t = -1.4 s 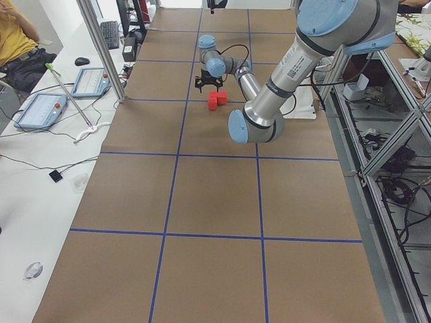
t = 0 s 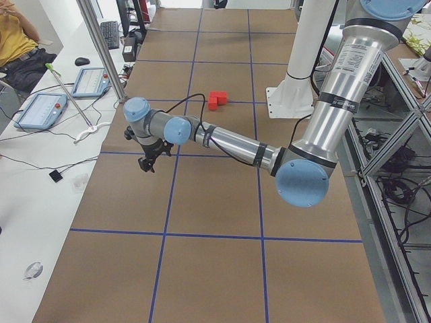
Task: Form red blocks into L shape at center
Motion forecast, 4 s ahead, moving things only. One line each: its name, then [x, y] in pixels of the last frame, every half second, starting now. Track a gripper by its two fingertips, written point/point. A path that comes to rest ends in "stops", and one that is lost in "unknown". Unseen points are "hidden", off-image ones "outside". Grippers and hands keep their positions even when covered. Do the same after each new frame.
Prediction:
robot's left gripper: [154, 171]/[169, 156] [163, 226]/[174, 204] [181, 257]/[187, 231] stops

